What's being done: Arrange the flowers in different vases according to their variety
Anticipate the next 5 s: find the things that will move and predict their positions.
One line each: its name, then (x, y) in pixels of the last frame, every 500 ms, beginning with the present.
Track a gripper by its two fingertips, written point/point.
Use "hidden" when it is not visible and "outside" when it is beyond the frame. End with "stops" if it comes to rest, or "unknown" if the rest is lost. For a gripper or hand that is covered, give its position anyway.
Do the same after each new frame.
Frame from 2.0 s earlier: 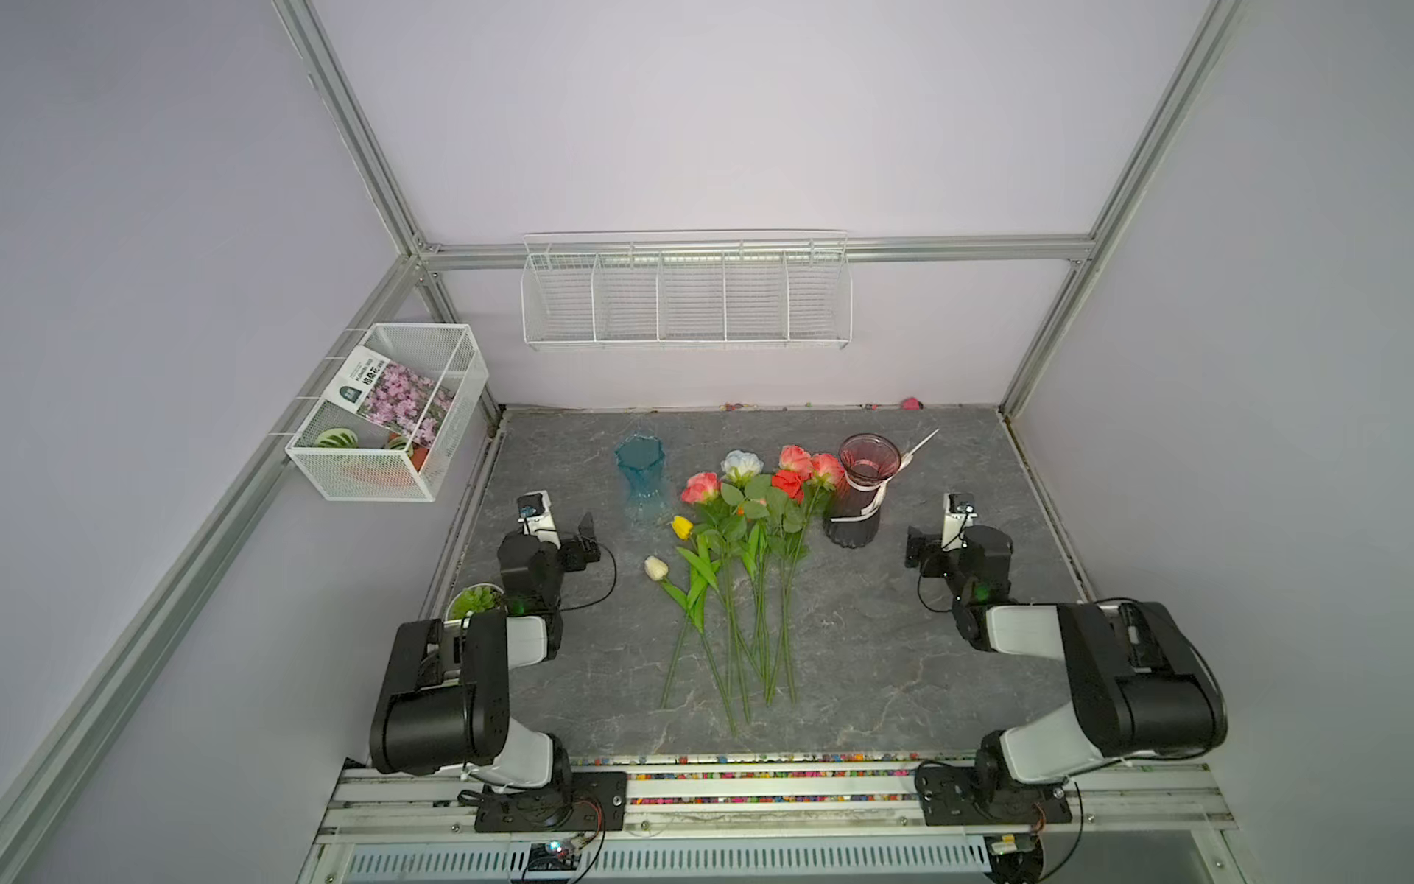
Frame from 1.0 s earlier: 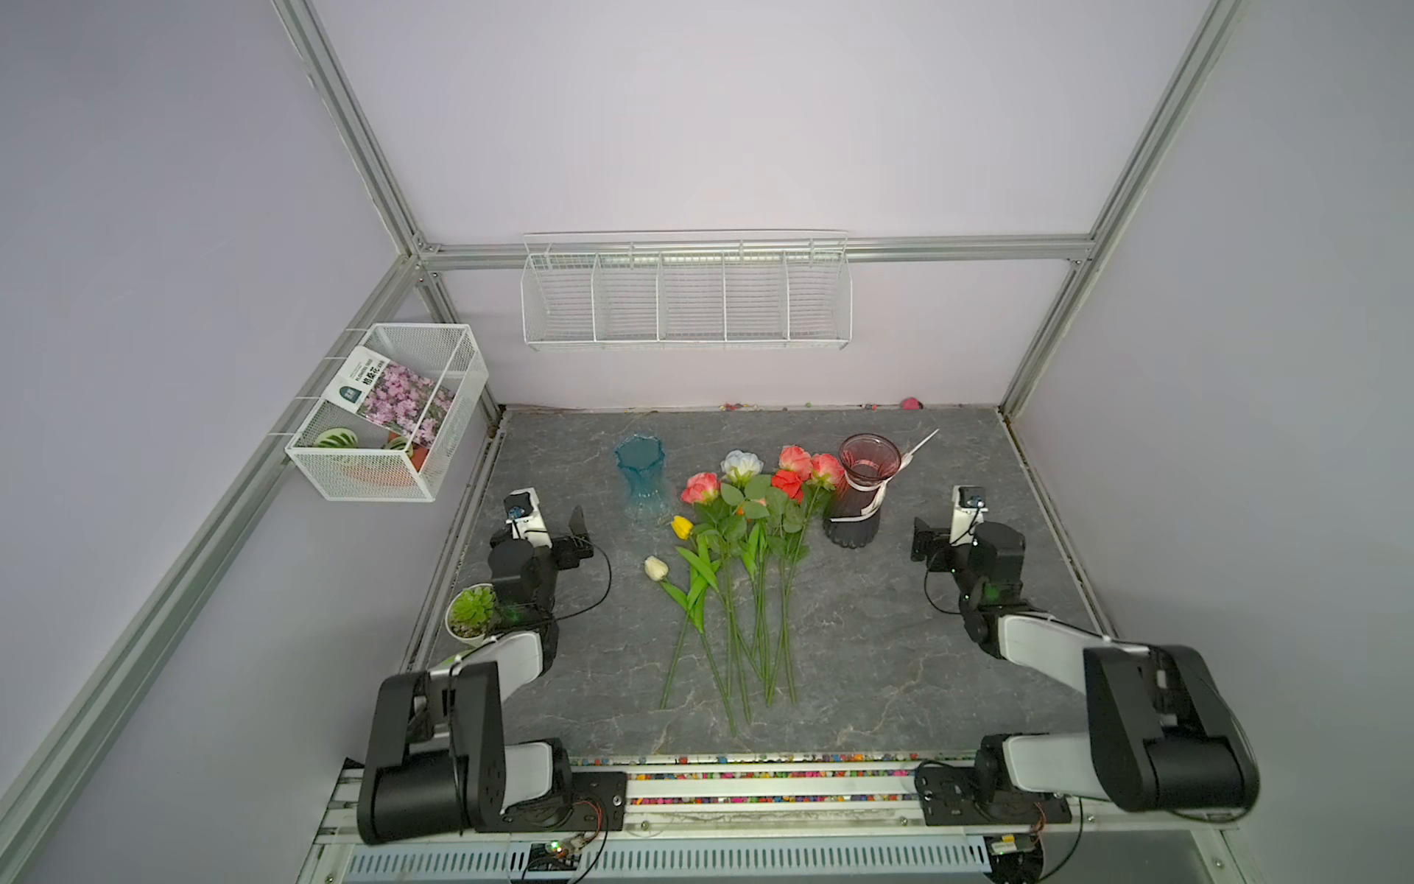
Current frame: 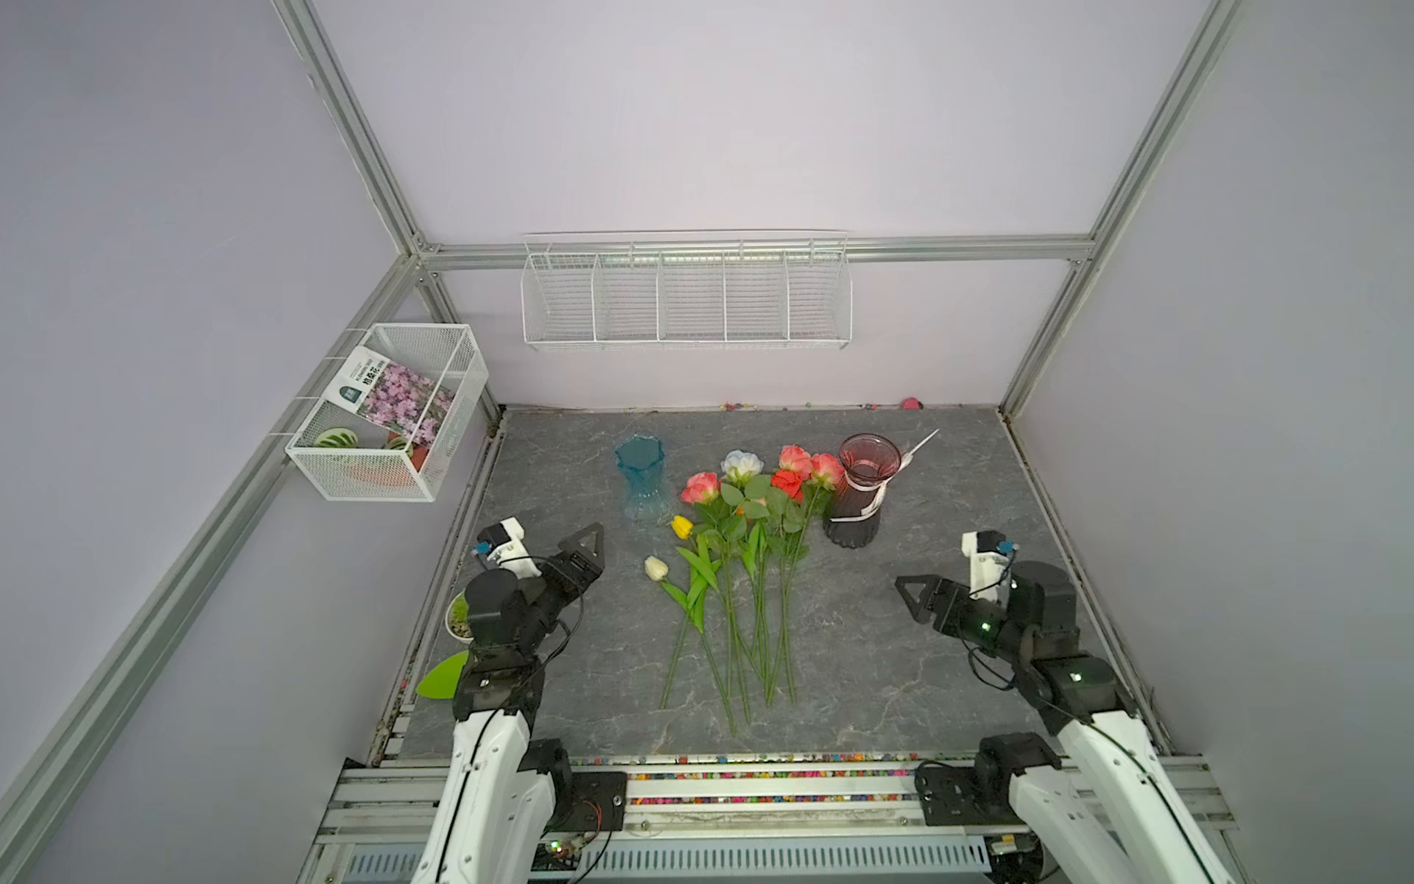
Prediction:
red rose: (789, 575) (789, 575) (789, 575) (789, 575) (790, 576) (806, 522) (840, 405) (909, 309) (896, 342) (883, 406) (887, 421)
robot's left gripper: (569, 554)/(600, 527) (575, 574)/(602, 542) (575, 571)/(602, 542) (574, 573)/(601, 543) (571, 572)/(599, 542) (566, 573)/(596, 543) (564, 572)/(596, 544) (569, 565)/(602, 541) (571, 563)/(603, 541) (577, 558)/(608, 539) (626, 559)/(656, 550)
robot's right gripper: (897, 581)/(930, 592) (828, 609)/(852, 605) (771, 574)/(785, 570) (775, 583)/(788, 579) (779, 574)/(785, 573) (778, 546)/(780, 546) (819, 449)/(822, 448) (891, 348)/(894, 348) (878, 361)/(881, 361) (859, 426)/(882, 426) (891, 456)/(933, 457)

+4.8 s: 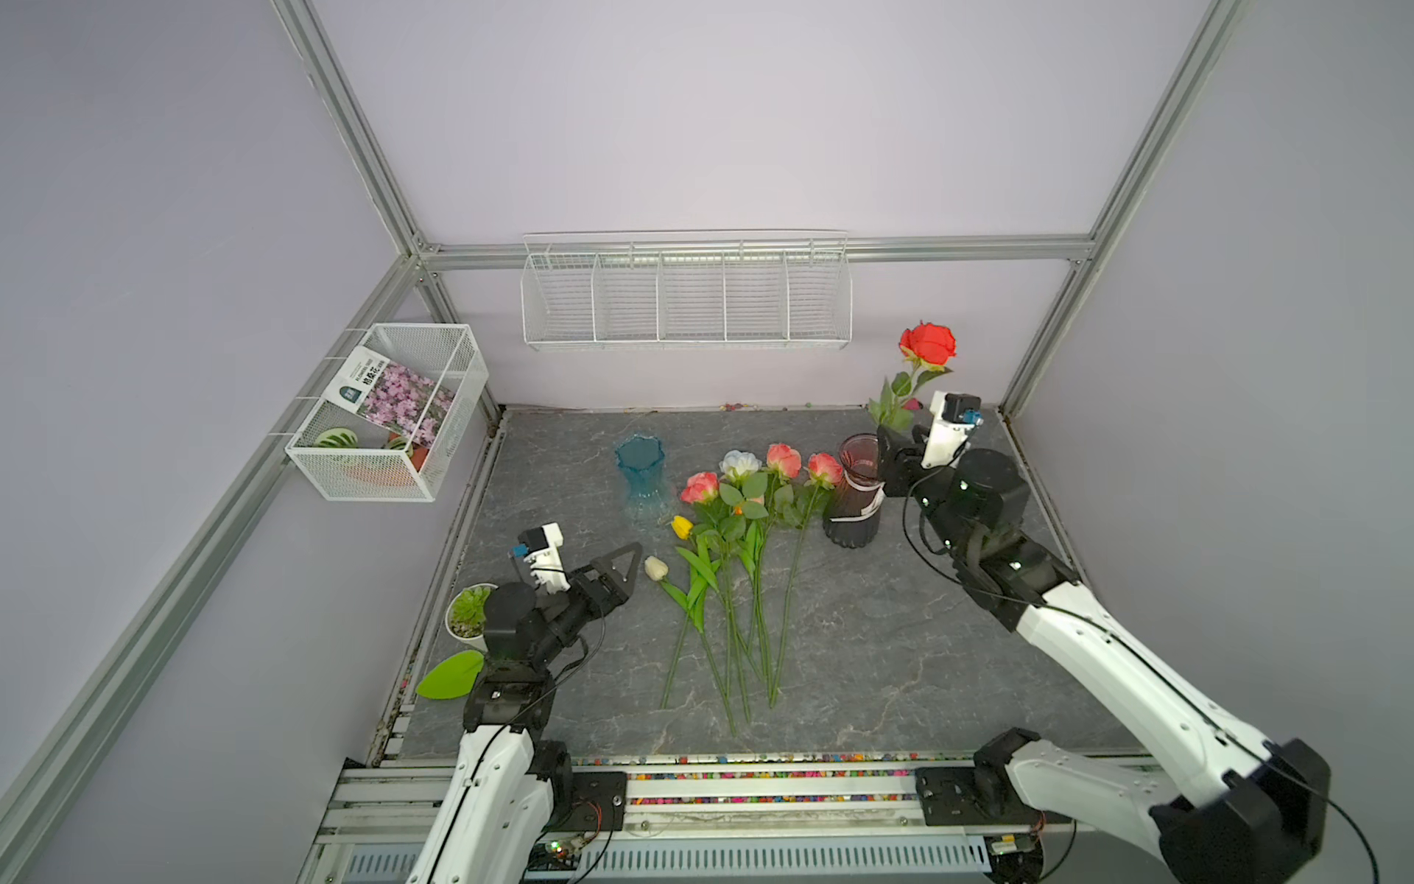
pink rose: (798, 568) (798, 568) (798, 568) (798, 568) (798, 568) (795, 567) (797, 567) (808, 527) (836, 435) (885, 325) (910, 274)
robot's right gripper: (879, 428)/(913, 428) (889, 515)/(931, 513) (813, 590)/(849, 580) (776, 568)/(807, 562) (782, 562)/(806, 560) (784, 552)/(798, 551) (787, 549)/(790, 549) (790, 513)/(793, 512) (822, 456)/(825, 456) (894, 340)/(898, 339) (893, 307)/(896, 307)

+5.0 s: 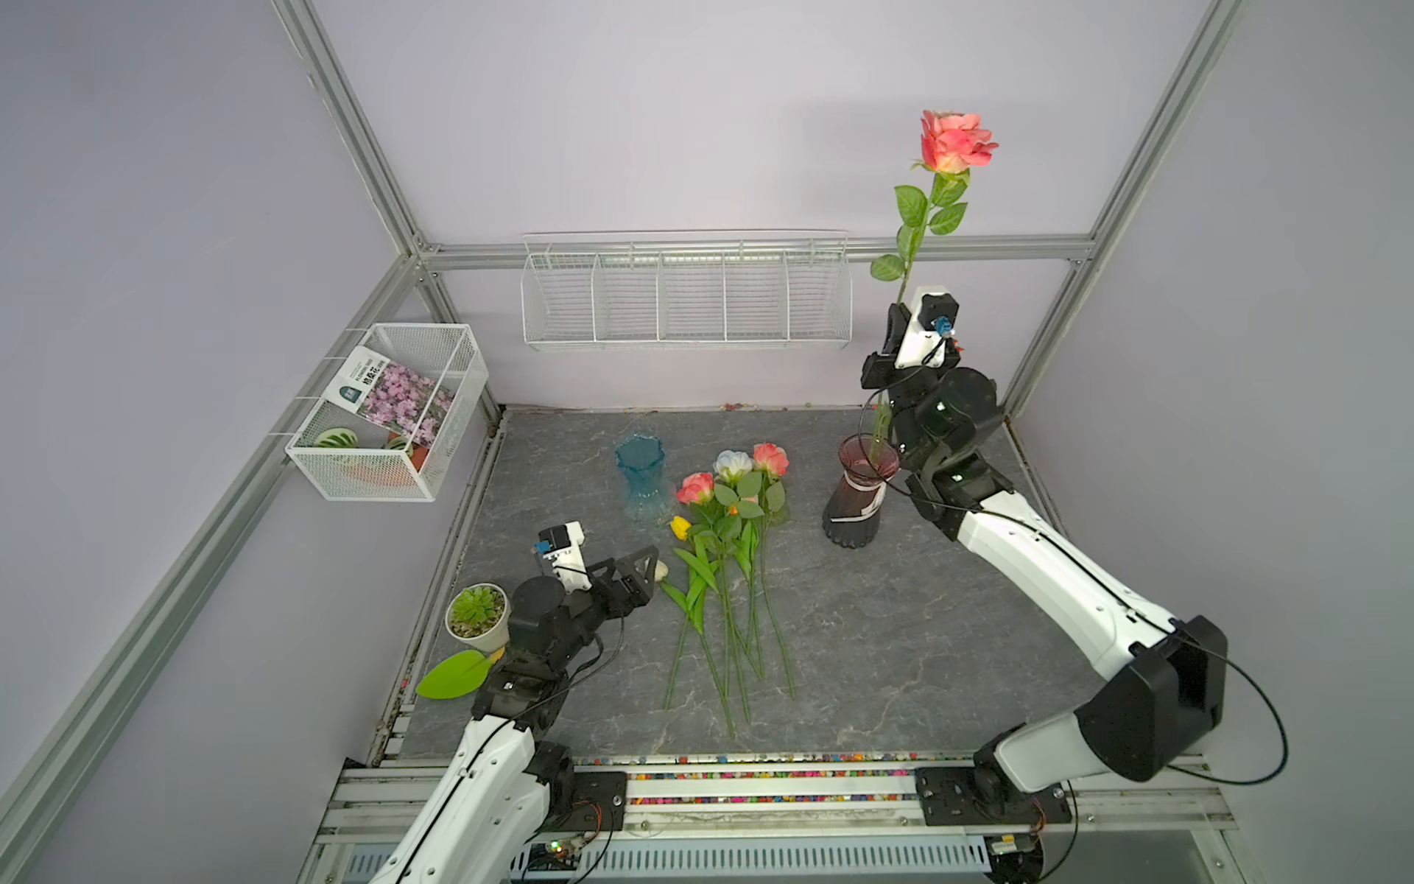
pink rose: (910, 274) (905, 335) (899, 396) stops
robot's left gripper: (614, 561)/(655, 549) (615, 561)/(655, 549) (622, 562)/(662, 546) (666, 595)/(707, 580) (649, 584)/(696, 568) (628, 571)/(670, 552) stops
robot's right gripper: (893, 307)/(896, 307) (865, 390)/(881, 390) (876, 404)/(917, 406) (890, 509)/(929, 509) (811, 581)/(838, 578) (757, 559)/(776, 557) (758, 549)/(772, 546) (764, 548)/(778, 546) (762, 541)/(777, 539) (756, 545)/(771, 543) (776, 544)/(777, 543)

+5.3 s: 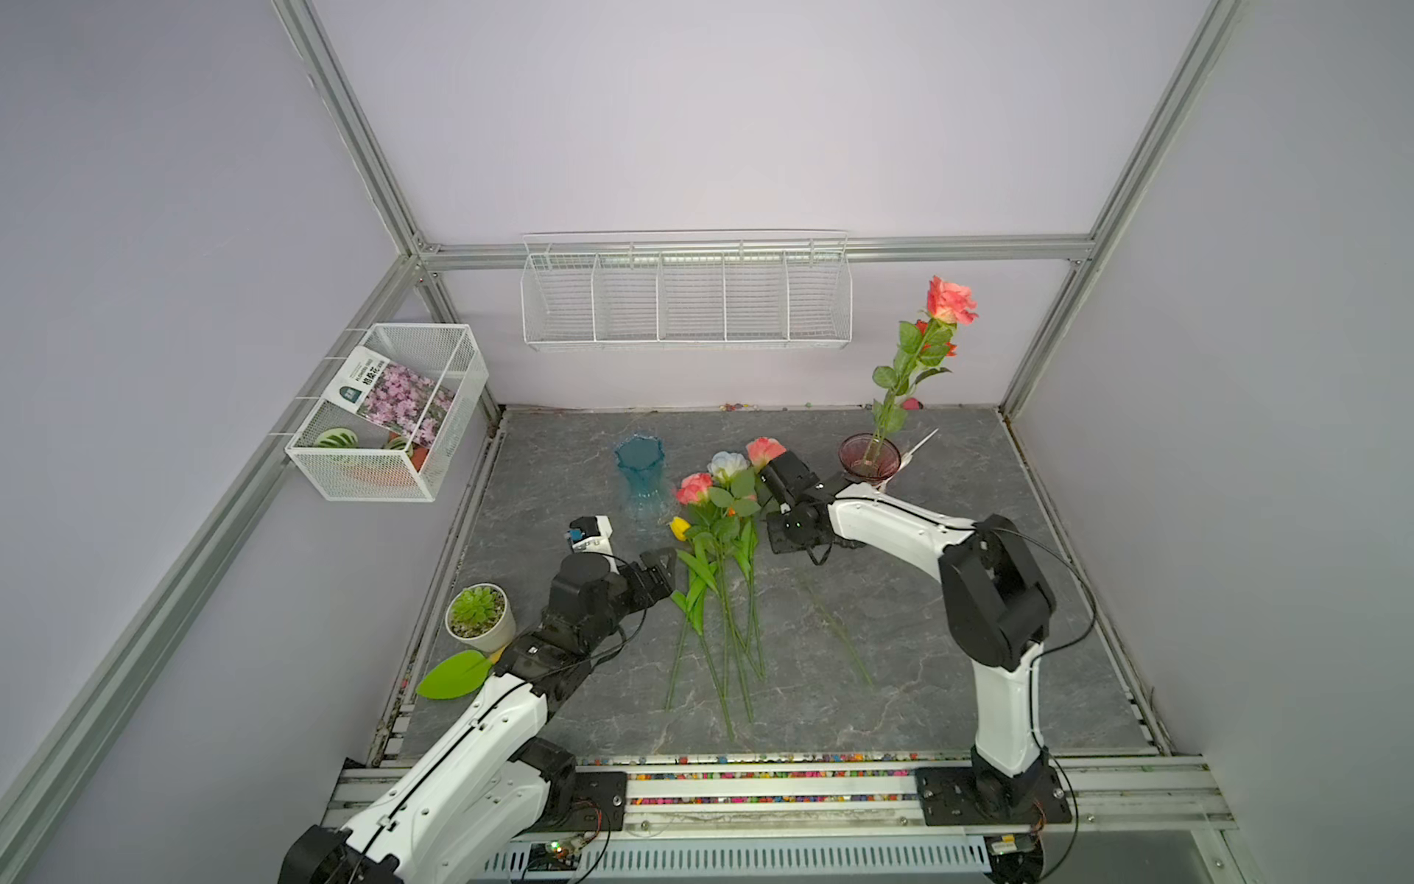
pink rose: (795, 557) (826, 437) (856, 318) (878, 298) (874, 343) (838, 382) (823, 401) stops
robot's left gripper: (631, 568)/(673, 551) (632, 569)/(674, 553) (633, 568)/(674, 553) (633, 568)/(674, 553) (632, 567)/(674, 552) (644, 574)/(685, 561) (637, 567)/(680, 555) (644, 572)/(687, 562) (666, 571)/(702, 564) (666, 598)/(689, 591) (705, 602)/(726, 596)
robot's right gripper: (789, 537)/(790, 537) (784, 472)/(785, 472) (816, 378)/(818, 378) (877, 296)/(880, 295) (862, 386)/(864, 386) (882, 407)/(909, 410) (881, 503)/(928, 506) (892, 578)/(945, 585) (870, 597)/(920, 597) (853, 583)/(901, 580) (857, 581)/(902, 578)

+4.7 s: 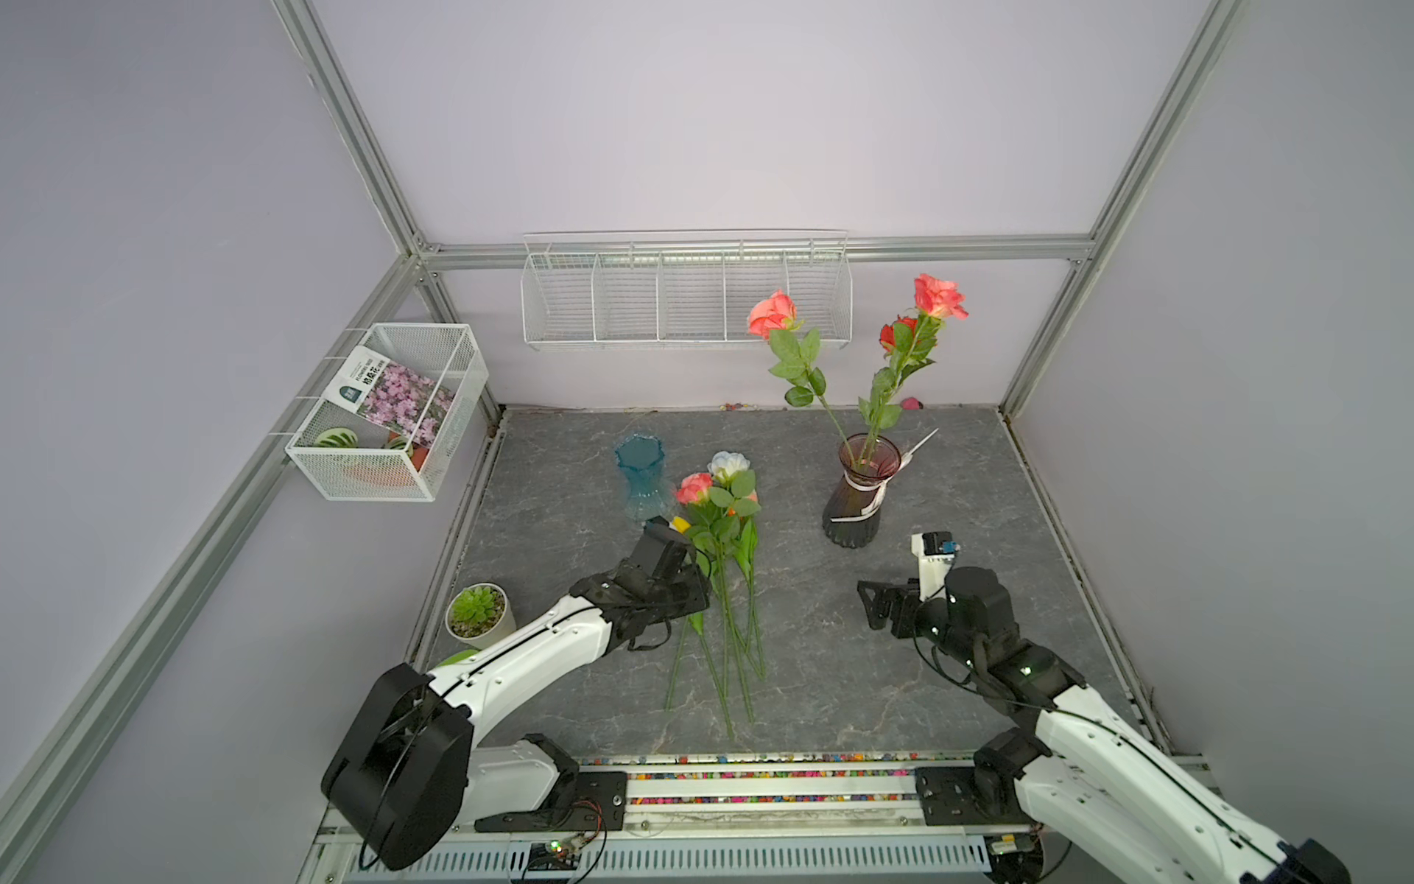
pink rose: (722, 583) (722, 583) (731, 588) (733, 588) (734, 588) (734, 588) (731, 583) (720, 556) (709, 517) (734, 512) (765, 495)
robot's left gripper: (689, 592)/(710, 586) (708, 609)/(721, 605) (722, 626)/(737, 623) (719, 624)/(739, 619) (726, 637)/(744, 634) (732, 638)/(751, 636) (741, 640)/(745, 639) (714, 613)/(719, 613) (721, 582)/(726, 582) (757, 594)/(761, 596) (750, 596)/(762, 603)
robot's right gripper: (859, 585)/(908, 582) (856, 582)/(891, 578) (841, 593)/(873, 588) (838, 592)/(870, 586) (838, 593)/(869, 588) (838, 593)/(869, 588) (838, 594)/(867, 589) (832, 595)/(860, 590) (799, 541)/(821, 537) (749, 513)/(768, 506) (747, 526)/(748, 525)

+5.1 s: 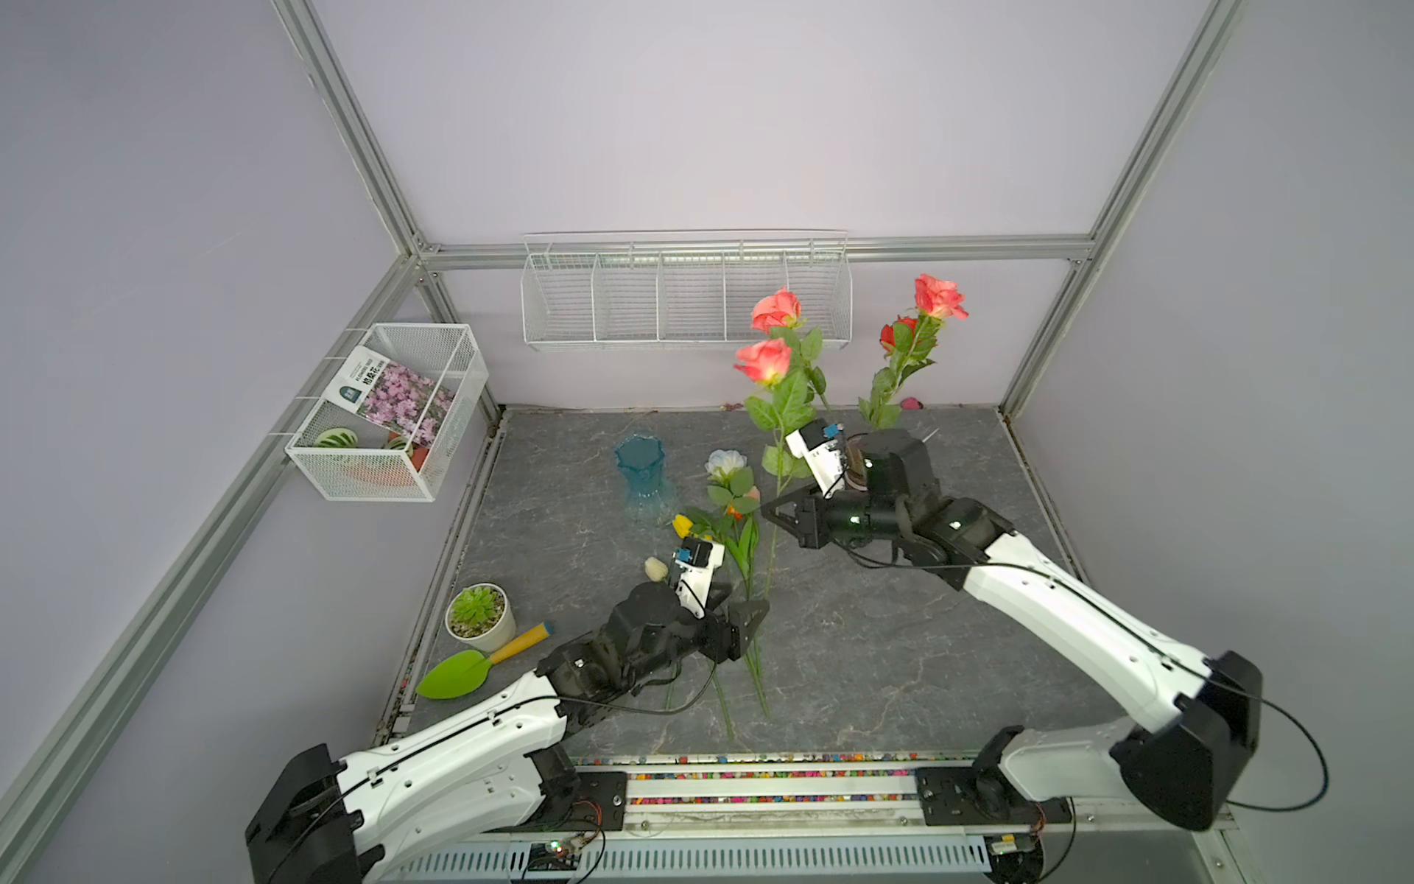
pink rose: (775, 486) (921, 377) (911, 343) (886, 405) (859, 418) (844, 424) stops
yellow tulip: (718, 592) (718, 592) (718, 592) (718, 592) (718, 592) (718, 592) (718, 592) (718, 592) (718, 592) (733, 567) (692, 468)
robot's left gripper: (731, 588)/(768, 606) (681, 591)/(735, 600) (653, 599)/(711, 598) (640, 602)/(695, 590) (683, 598)/(714, 585) (725, 599)/(738, 592) (715, 598)/(736, 586) (708, 609)/(719, 603) (712, 609)/(725, 602) (730, 587)/(733, 585) (699, 489)/(702, 488)
robot's right gripper: (763, 510)/(764, 510) (879, 411)/(882, 410) (897, 377)/(901, 376) (871, 428)/(891, 427) (882, 436)/(925, 434) (887, 510)/(932, 506) (885, 518)/(929, 514) (882, 520)/(926, 516) (881, 522)/(924, 517) (877, 524)/(920, 520) (870, 540)/(909, 538)

